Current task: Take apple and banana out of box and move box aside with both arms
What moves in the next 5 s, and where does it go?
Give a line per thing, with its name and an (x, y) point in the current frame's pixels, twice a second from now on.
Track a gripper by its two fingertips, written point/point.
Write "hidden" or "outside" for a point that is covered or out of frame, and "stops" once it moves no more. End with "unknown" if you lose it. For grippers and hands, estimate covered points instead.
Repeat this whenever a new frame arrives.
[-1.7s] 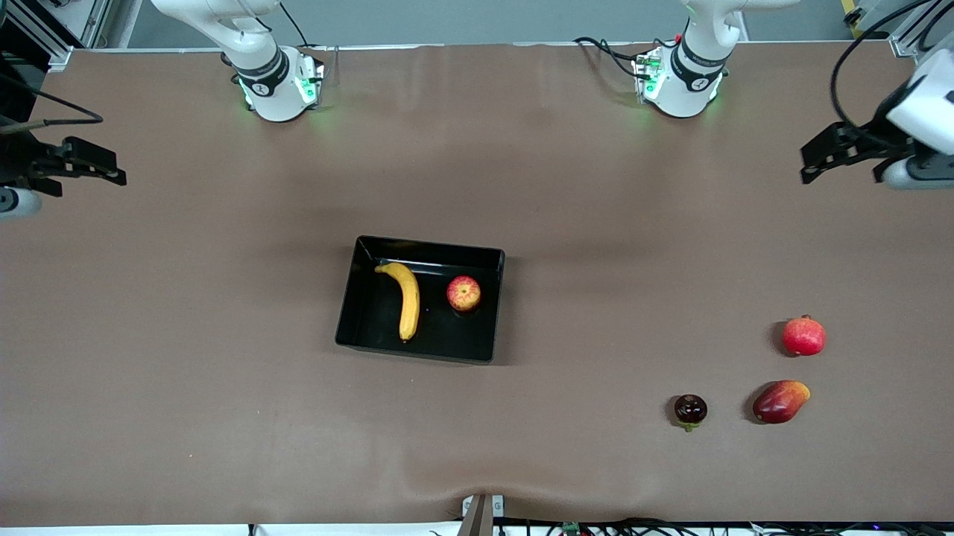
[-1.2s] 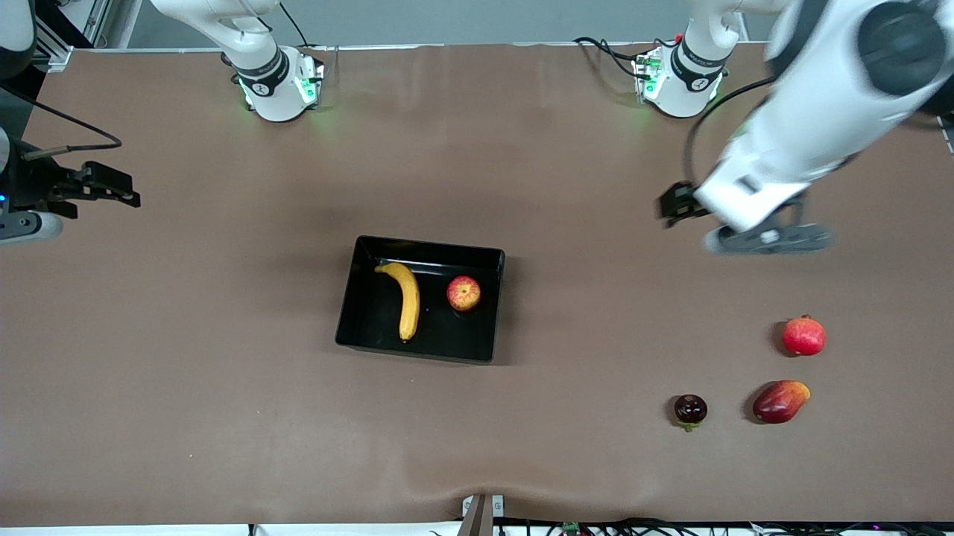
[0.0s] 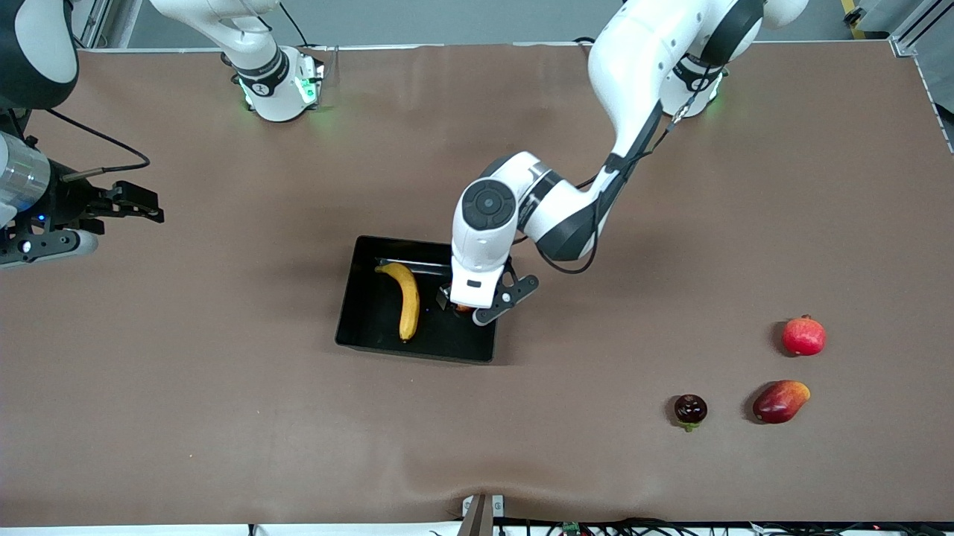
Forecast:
red-yellow apple: (464, 293) hidden hidden hidden hidden hidden (495, 326) (552, 319) (633, 309) (688, 310) (729, 323)
robot's left gripper: (453, 303)/(488, 280) (449, 303)/(483, 281) (448, 306)/(482, 284) (444, 305)/(478, 284) (444, 303)/(478, 283) (447, 302)/(473, 286) (451, 321)/(480, 303) (542, 321)/(576, 298) (623, 319)/(656, 297) (678, 319)/(707, 299) (721, 330)/(749, 312)
robot's right gripper: (106, 228)/(160, 217) (111, 223)/(163, 221) (90, 222)/(140, 224) (84, 222)/(135, 224) (85, 223)/(136, 226) (100, 225)/(152, 225) (129, 233)/(180, 232) (144, 238)/(193, 236) stops

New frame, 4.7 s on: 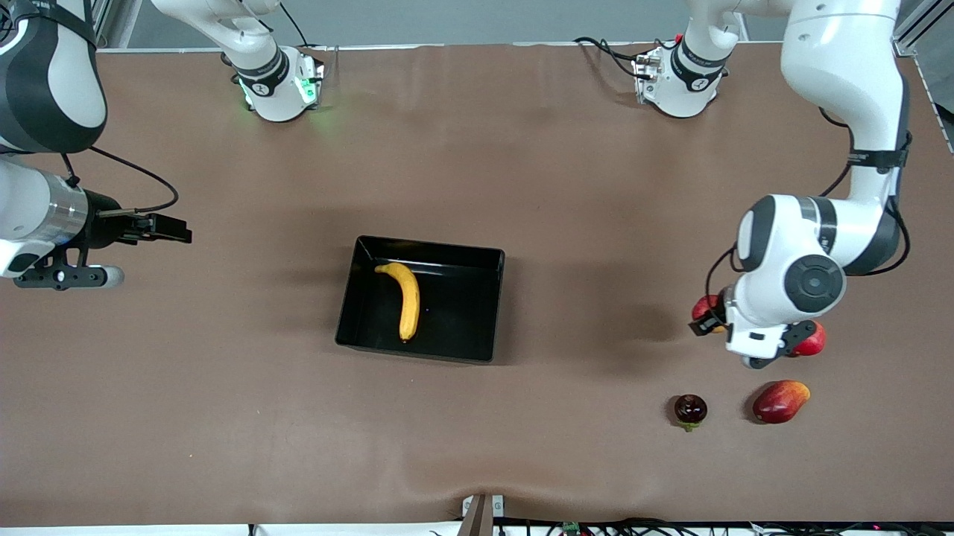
red-yellow apple: (711, 314) (745, 330) (743, 349) stops
robot's left gripper: (700, 323)/(728, 304) (734, 339)/(763, 323) (729, 358)/(756, 344) (719, 351)/(755, 333) (660, 322)/(699, 302) (523, 303)/(562, 280) (435, 295)/(476, 278) (403, 298)/(441, 285) (398, 302)/(435, 293) (395, 299)/(432, 293) (391, 297)/(427, 292)
robot's right gripper: (139, 239)/(188, 237) (139, 239)/(188, 237) (137, 239)/(187, 237) (143, 239)/(193, 237) (149, 241)/(199, 238) (150, 242)/(200, 239) (156, 246)/(205, 243) (147, 246)/(196, 244) (155, 248)/(203, 247) (163, 260)/(210, 259) (171, 278)/(218, 276)

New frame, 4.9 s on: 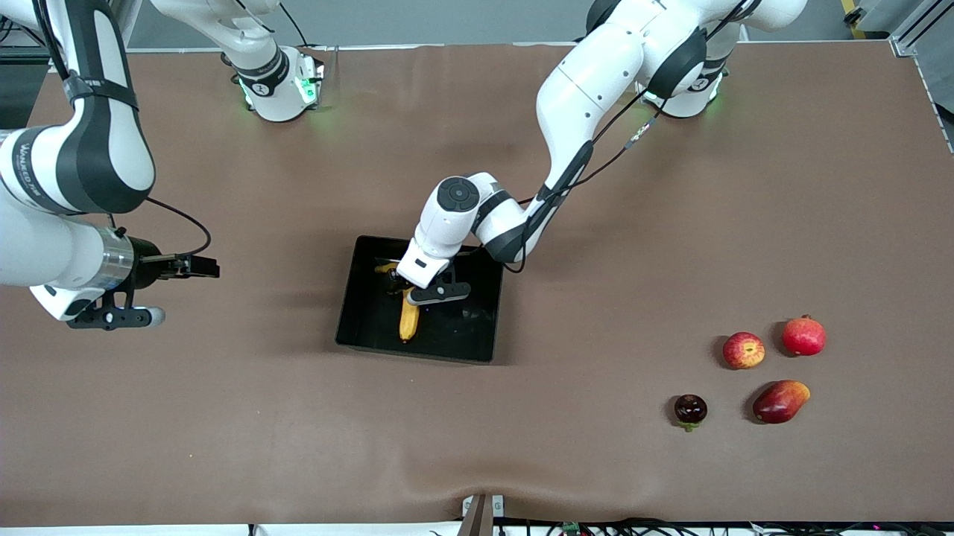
yellow banana: (404, 298) (400, 298) (397, 298) (394, 298) (464, 298) (561, 294) (620, 297) (671, 301) (694, 307) stops
black rectangular box: (420, 299) (420, 299) (420, 299) (420, 299) (420, 299) (420, 299) (420, 299) (420, 299) (416, 293) (382, 304) (328, 313)
robot's left gripper: (392, 297)/(428, 292) (396, 298)/(418, 295) (398, 300)/(414, 298) (389, 298)/(407, 295) (454, 296)/(475, 291) (552, 296)/(573, 290) (636, 289)/(656, 283) (668, 302)/(686, 299) (697, 311)/(714, 309) (692, 314)/(719, 311) (729, 297)/(775, 290)
robot's right gripper: (169, 274)/(216, 272) (179, 291)/(224, 289) (191, 306)/(235, 304) (203, 308)/(246, 306) (211, 305)/(253, 302) (283, 297)/(322, 291) (318, 298)/(354, 291) (332, 292)/(356, 288) (346, 290)/(351, 289) (309, 301)/(311, 301) (259, 305)/(260, 305)

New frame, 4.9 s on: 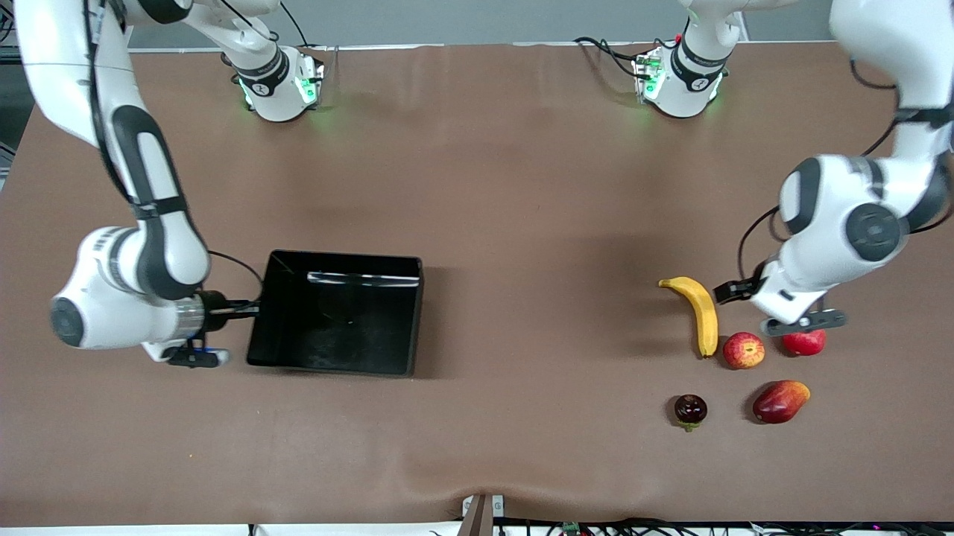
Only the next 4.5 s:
black rectangular box: (335, 314) (272, 299) (242, 293) (212, 287) (216, 290) stops
robot's left gripper: (722, 301)/(766, 294) (792, 269)/(849, 257) (830, 213)/(896, 200) (841, 183)/(912, 174) (840, 172)/(910, 163) (839, 173)/(908, 165) (838, 177)/(907, 169) stops
robot's right gripper: (265, 305)/(267, 305) (198, 294)/(201, 294) (154, 286)/(156, 286) (140, 280)/(142, 280) (145, 279)/(147, 279) (140, 287)/(147, 287) (103, 309)/(137, 308) (65, 318)/(117, 307) (63, 281)/(121, 270) (77, 235)/(136, 228)

